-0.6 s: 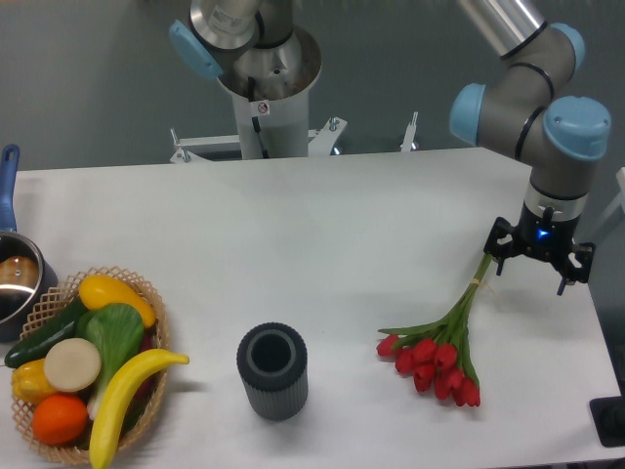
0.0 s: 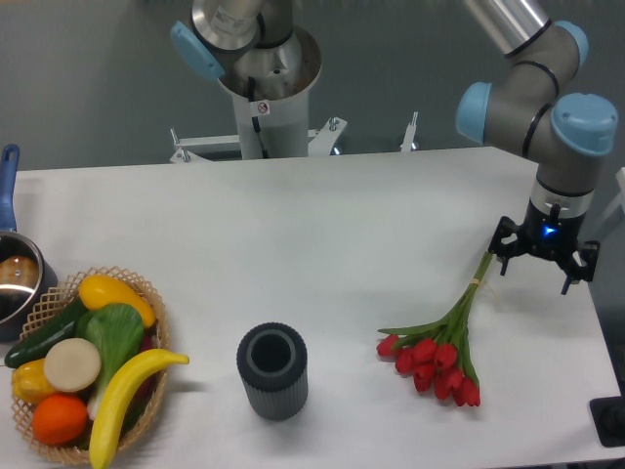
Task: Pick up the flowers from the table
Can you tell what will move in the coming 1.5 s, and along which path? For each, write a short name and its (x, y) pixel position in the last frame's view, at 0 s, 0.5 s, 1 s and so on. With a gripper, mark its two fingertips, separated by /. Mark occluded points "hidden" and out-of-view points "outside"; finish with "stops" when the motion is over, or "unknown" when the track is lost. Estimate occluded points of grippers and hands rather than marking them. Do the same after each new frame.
black two-finger gripper: (502, 275)/(563, 294) (472, 279)/(529, 300) (457, 294)/(499, 309) (443, 309)/(468, 318)

